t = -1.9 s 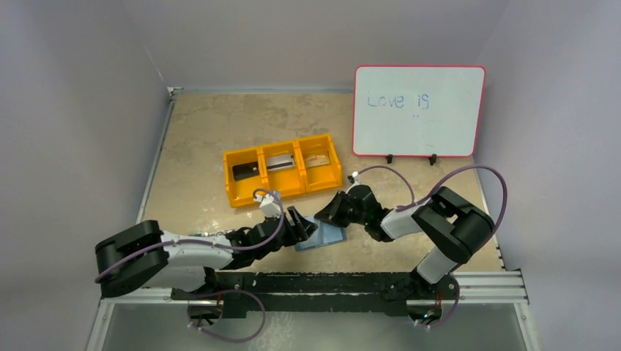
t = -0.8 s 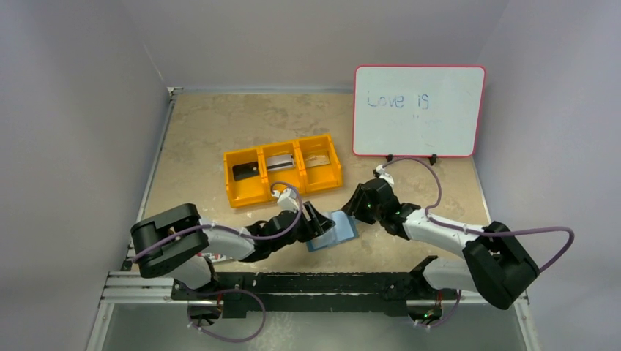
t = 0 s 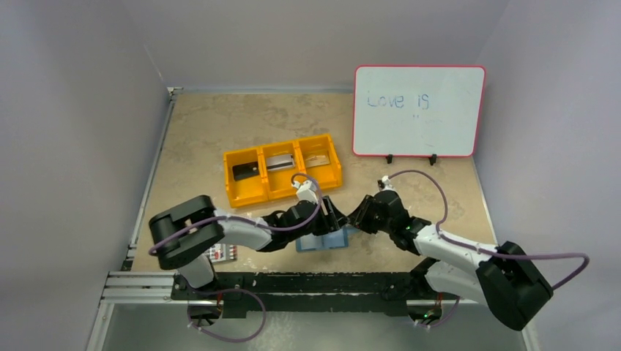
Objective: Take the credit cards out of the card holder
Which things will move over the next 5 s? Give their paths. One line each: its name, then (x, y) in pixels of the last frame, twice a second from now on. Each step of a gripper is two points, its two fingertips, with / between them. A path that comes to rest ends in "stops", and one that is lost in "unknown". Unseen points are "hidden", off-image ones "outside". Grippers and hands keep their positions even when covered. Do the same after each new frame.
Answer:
robot's left gripper: (336, 222)/(349, 219) (289, 214)/(306, 210) (269, 228)/(289, 226) (274, 228)/(294, 228) (286, 227)/(297, 227) (291, 227)/(292, 227) (295, 226)/(296, 225) stops
robot's right gripper: (345, 219)/(348, 221) (322, 214)/(333, 214) (307, 223)/(322, 220) (310, 227)/(324, 225) (309, 228)/(322, 227) (308, 231)/(320, 230) (306, 231)/(318, 231) (302, 232)/(320, 230) (307, 231)/(318, 229) (311, 230)/(324, 229) (307, 236)/(308, 236)

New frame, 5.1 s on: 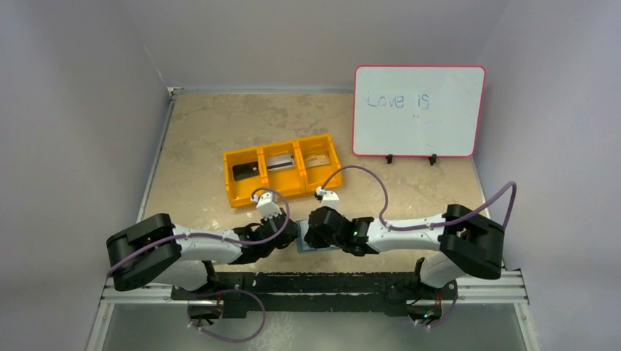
robot's right gripper: (306, 237)/(306, 237) (308, 234)/(308, 234) (317, 229)/(317, 229) (318, 223)/(328, 223) (306, 236)/(326, 230) (301, 237)/(322, 231) (302, 234)/(322, 230) (305, 236)/(322, 231) (307, 237)/(323, 233) (314, 232)/(330, 231) (327, 228)/(344, 229)

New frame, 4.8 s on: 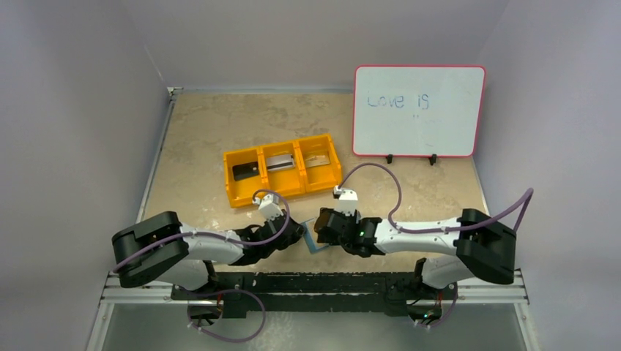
robot's right gripper: (321, 230)/(338, 230) (332, 224)/(352, 227) (336, 220)/(354, 222) (320, 225)/(331, 223) (327, 209)/(338, 208) (322, 219)/(330, 218) (320, 223)/(327, 223) (320, 225)/(324, 226) (323, 229)/(323, 229) (328, 223)/(328, 223) (330, 225)/(331, 226)

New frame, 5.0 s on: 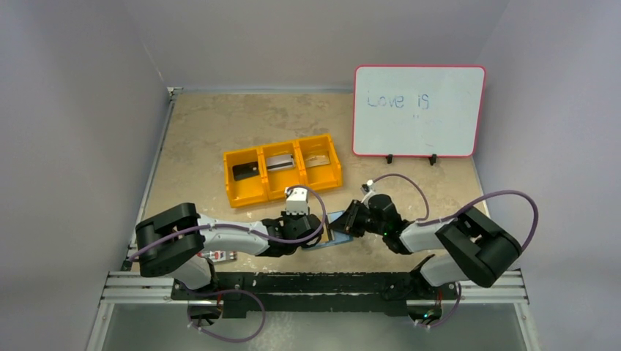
gold card with black stripe: (323, 230) (323, 228) (327, 223) (332, 215) (325, 216) (320, 220) (319, 220) (318, 221) (317, 220) (314, 211) (315, 162)
robot's left gripper: (303, 226)/(308, 227) (304, 226)/(308, 227) (300, 229)/(307, 229) (292, 208)/(311, 208) (291, 191)/(309, 198) (305, 215)/(311, 229) (313, 224)/(313, 225) (312, 222)/(312, 223) (311, 219)/(311, 220) (306, 212)/(310, 222) (234, 171)/(256, 175)
robot's right gripper: (329, 225)/(331, 226) (327, 224)/(327, 224) (333, 216)/(333, 216) (343, 209)/(343, 209) (328, 211)/(328, 211) (321, 219)/(321, 219) (319, 220)/(319, 216) (317, 219)/(318, 200) (315, 215)/(314, 207) (315, 209)/(315, 209) (324, 164)/(324, 164)

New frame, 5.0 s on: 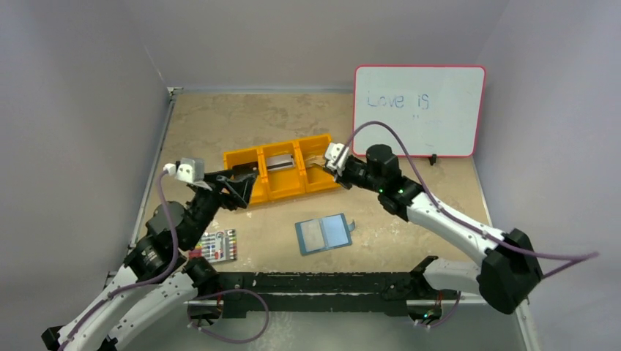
robot's left gripper: (235, 170)/(257, 175) (228, 182)/(252, 184) (221, 183)/(247, 184) (220, 184)/(248, 185) (221, 184)/(248, 185) (222, 185)/(249, 185) (222, 185)/(250, 186) (224, 185)/(251, 186) (226, 186)/(252, 187) (224, 185)/(251, 186) (216, 185)/(243, 184)
robot's right gripper: (324, 167)/(324, 167) (321, 152)/(321, 152) (322, 148)/(322, 148) (320, 153)/(320, 153) (315, 154)/(315, 154) (315, 155)/(315, 155) (314, 155)/(314, 151) (316, 163)/(315, 145) (316, 150)/(318, 125) (320, 153)/(345, 143) (309, 224)/(329, 220)

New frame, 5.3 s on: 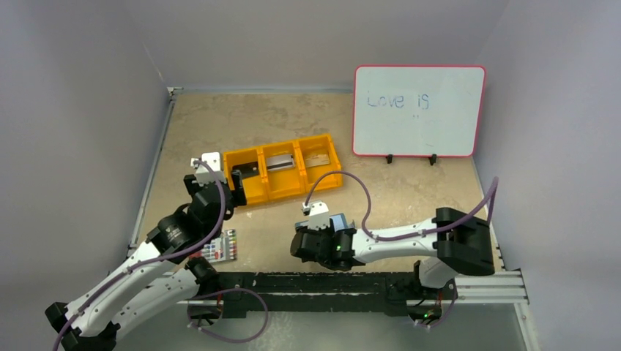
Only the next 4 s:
robot's right gripper: (305, 246)/(321, 241) (303, 244)/(322, 239) (304, 245)/(319, 241) (306, 241)/(318, 238) (307, 239)/(316, 237) (301, 239)/(316, 235) (306, 238)/(314, 236) (311, 237)/(314, 236) (324, 234)/(324, 234)

